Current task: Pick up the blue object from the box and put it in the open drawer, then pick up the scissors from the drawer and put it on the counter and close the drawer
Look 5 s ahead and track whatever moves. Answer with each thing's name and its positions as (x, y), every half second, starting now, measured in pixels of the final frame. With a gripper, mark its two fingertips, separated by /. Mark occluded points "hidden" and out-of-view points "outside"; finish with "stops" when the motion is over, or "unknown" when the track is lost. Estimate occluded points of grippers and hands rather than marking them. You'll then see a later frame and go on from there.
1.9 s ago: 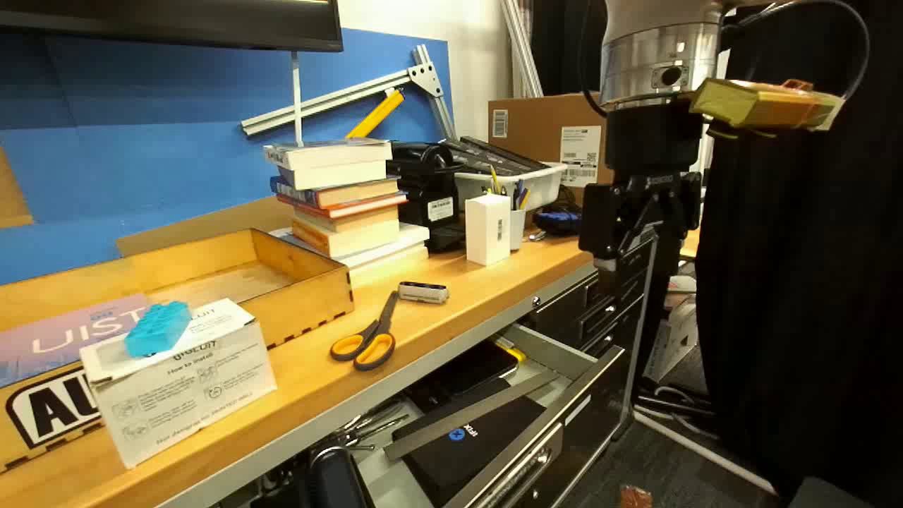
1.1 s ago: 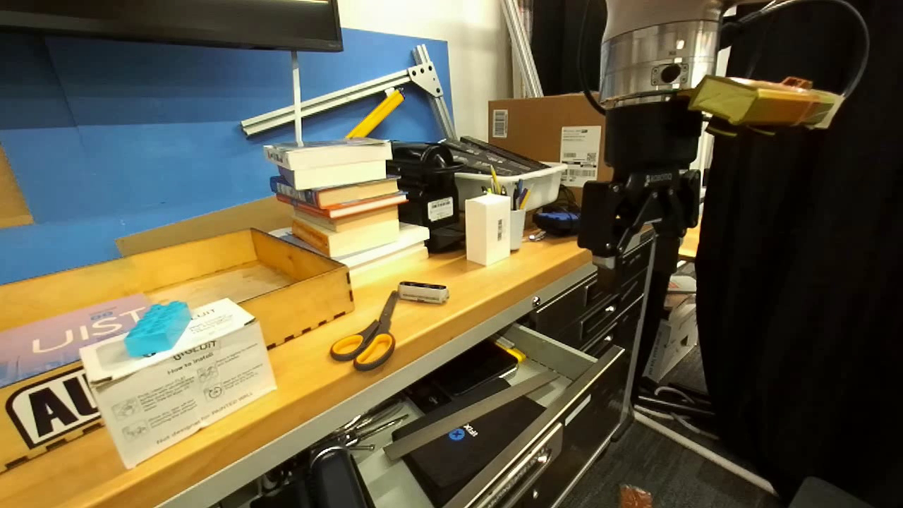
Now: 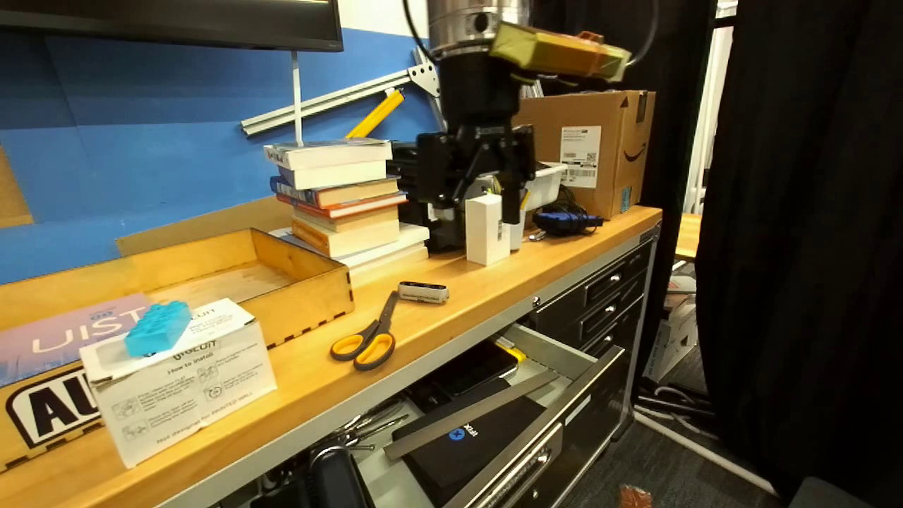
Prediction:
blue toy brick: (158, 327) (158, 327) (158, 327) (157, 328) (150, 330) (200, 324) (286, 310) (371, 327) (448, 393) (476, 395) (488, 388)
scissors with orange and black handles: (370, 336) (370, 336) (370, 336) (370, 336) (370, 336) (370, 336) (370, 336) (373, 348) (394, 406) (393, 476) (393, 481)
white cardboard box with printed instructions: (182, 381) (182, 381) (182, 381) (182, 381) (182, 381) (204, 372) stops
gripper: (511, 223)/(459, 243) (398, 242)/(339, 266) (298, 274)/(213, 305) (211, 312)/(99, 349) (184, 322)/(107, 351) (219, 316)/(183, 334) (303, 297)/(273, 315) (374, 321)/(348, 335) (453, 388)/(430, 401) (483, 390)/(459, 400) (496, 381)/(473, 389)

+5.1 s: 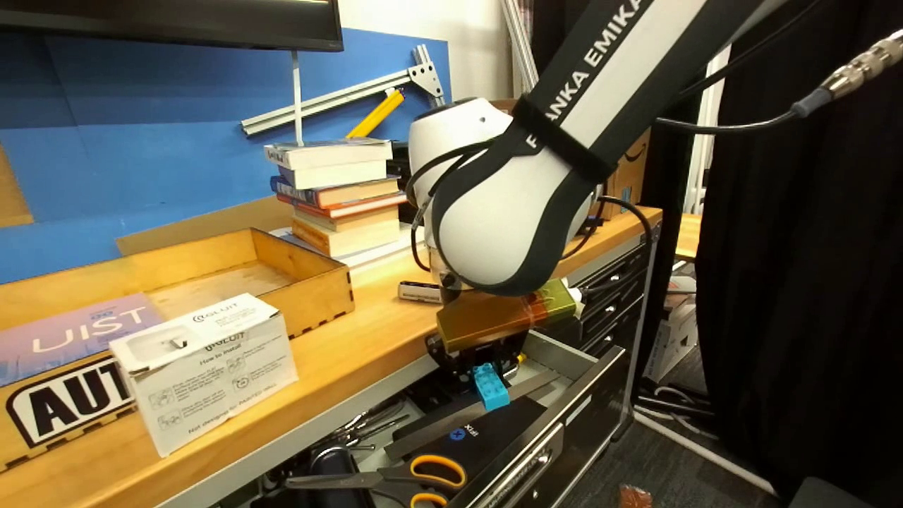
scissors with orange and black handles: (394, 481) (394, 481) (394, 481) (394, 481) (394, 481) (401, 481) (408, 472) (421, 439) (425, 373) (407, 307) (398, 289)
gripper: (497, 382)/(474, 390) (496, 376)/(443, 396) (430, 407)/(368, 450) (424, 442)/outside (441, 434)/(415, 498) (430, 455)/(416, 494) (430, 473)/(427, 485) (429, 436)/(426, 444) (455, 364)/(452, 369) (416, 301)/(411, 305) (409, 279)/(402, 282)

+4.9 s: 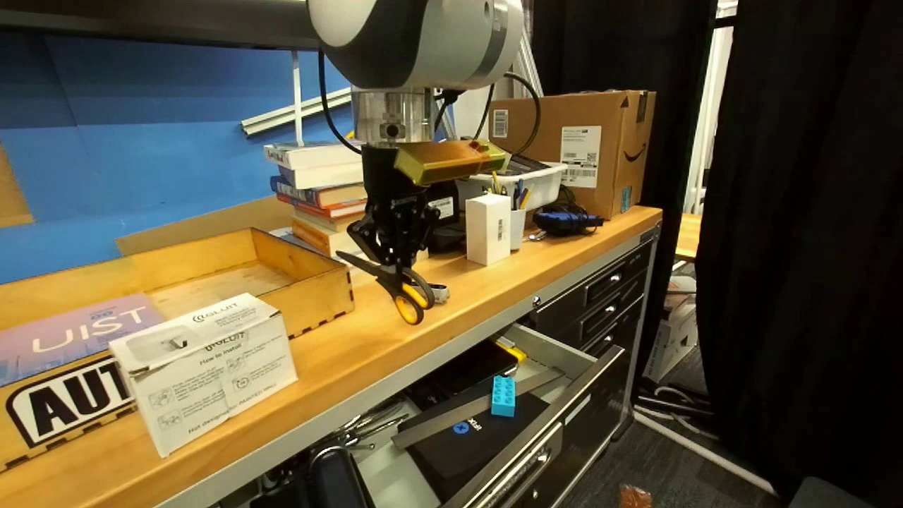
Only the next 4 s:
scissors with orange and black handles: (395, 285) (407, 301) (411, 311) (411, 312) (411, 312) (411, 312) hidden hidden hidden
wide metal drawer with black front: (473, 435) (473, 435) (473, 435) (473, 435) (470, 434) (466, 433) (448, 431) (418, 429) (409, 427)
gripper: (405, 285)/(398, 288) (417, 275)/(408, 279) (409, 265)/(369, 284) (442, 261)/(385, 286) (530, 370)/(480, 407) (569, 451)/(520, 501) (540, 434)/(489, 481) (491, 387)/(443, 429) (482, 371)/(434, 407)

